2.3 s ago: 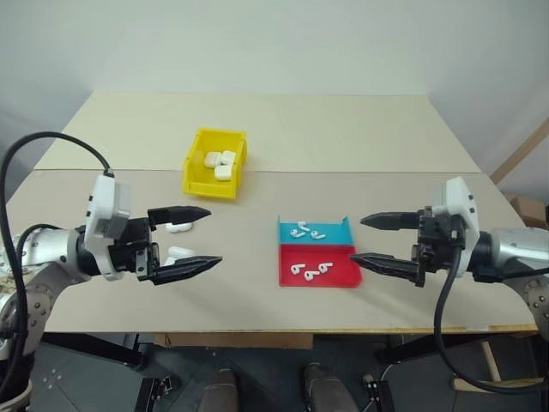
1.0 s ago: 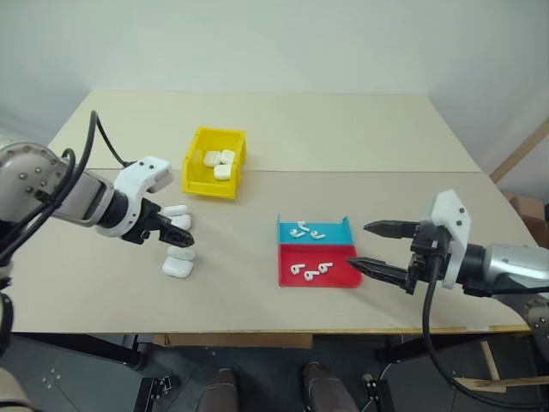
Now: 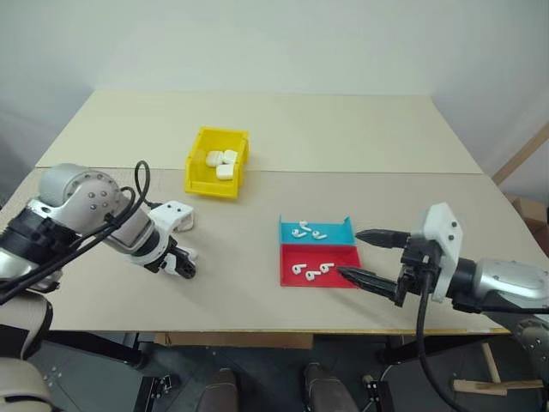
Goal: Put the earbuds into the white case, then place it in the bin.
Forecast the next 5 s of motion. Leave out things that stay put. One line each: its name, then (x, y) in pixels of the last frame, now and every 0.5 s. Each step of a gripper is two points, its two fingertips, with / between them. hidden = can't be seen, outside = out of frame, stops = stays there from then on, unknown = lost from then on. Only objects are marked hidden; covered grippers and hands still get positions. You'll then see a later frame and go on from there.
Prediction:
white earbud charging case: (180, 263) (179, 260) (170, 221) (230, 197) (248, 235) (254, 239) (255, 242) (253, 237) (255, 219) (260, 214) (262, 212)
white earbud: (326, 268) (326, 268) (326, 268) (326, 268) (326, 268) (326, 268) (326, 268) (324, 241) (304, 180) (272, 183) (267, 198)
left gripper: (174, 248)/(192, 274) (174, 249)/(192, 271) (162, 221)/(185, 236) (227, 193)/(249, 220) (248, 224)/(259, 265) (256, 227)/(265, 271) (258, 229)/(266, 274) (255, 225)/(265, 268) (257, 208)/(268, 250) (262, 203)/(273, 245) (265, 202)/(276, 243)
right gripper: (355, 235)/(336, 269) (354, 239)/(335, 272) (352, 234)/(334, 267) (345, 221)/(341, 261) (326, 244)/(325, 273) (325, 255)/(328, 277) (326, 262)/(329, 275) (322, 238)/(323, 245) (301, 178)/(297, 185) (270, 178)/(264, 187) (268, 185)/(258, 201)

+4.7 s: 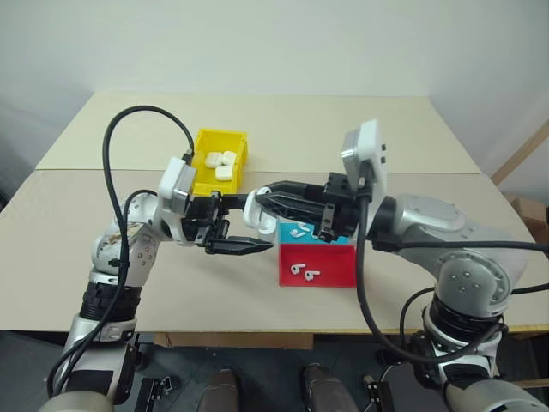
white earbud charging case: (261, 214) (262, 211) (261, 204) (250, 214) (249, 214) (249, 215) (251, 209) (253, 203) (261, 199) stops
white earbud: (263, 194) (269, 202) (269, 197) (257, 207) (256, 208) (256, 209) (258, 203) (260, 197) (268, 192) stops
white earbud: (318, 235) (318, 235) (318, 235) (318, 235) hidden hidden hidden (332, 179) (271, 178) (265, 197) (265, 199)
left gripper: (263, 203)/(274, 245) (266, 201)/(277, 242) (264, 195)/(274, 235) (253, 203)/(264, 245) (252, 204)/(263, 245) (252, 205)/(263, 245) (254, 200)/(265, 239) (256, 194)/(267, 233) (263, 191)/(274, 230) stops
right gripper: (261, 189)/(255, 198) (274, 182)/(260, 203) (315, 154)/(301, 184) (311, 211)/(312, 227) (309, 222)/(311, 235) (310, 230)/(312, 239) (320, 200)/(320, 209) (330, 171)/(328, 178) (269, 171)/(265, 180) (262, 191)/(258, 202) (262, 190)/(257, 203)

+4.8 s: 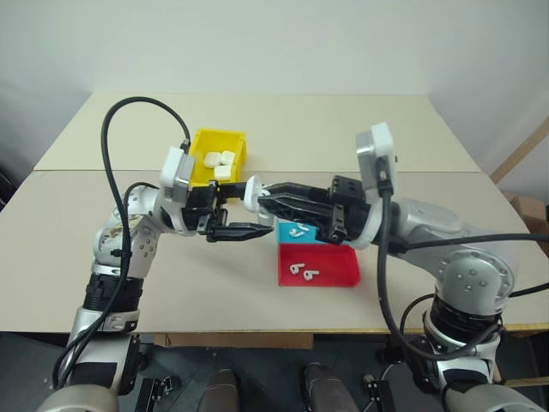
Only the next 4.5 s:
white earbud charging case: (259, 199) (262, 198) (262, 197) (267, 200) (272, 205) (264, 198) (237, 177) (215, 146) (213, 166) (214, 179)
white earbud: (264, 197) (267, 203) (268, 203) (273, 207) hidden hidden hidden hidden hidden hidden
left gripper: (262, 191)/(274, 229) (265, 190)/(275, 227) (265, 188)/(276, 226) (269, 191)/(279, 229) (270, 194)/(279, 231) (263, 187)/(272, 222) (233, 169)/(251, 196) (205, 142)/(227, 157) (194, 135)/(223, 146) (190, 138)/(223, 155)
right gripper: (262, 189)/(257, 200) (262, 192)/(256, 208) (285, 179)/(280, 198) (250, 164)/(248, 172) (256, 187)/(255, 192) (308, 166)/(306, 170) (325, 201)/(323, 205) (322, 203)/(320, 206) (324, 200)/(322, 203) (329, 203)/(327, 205)

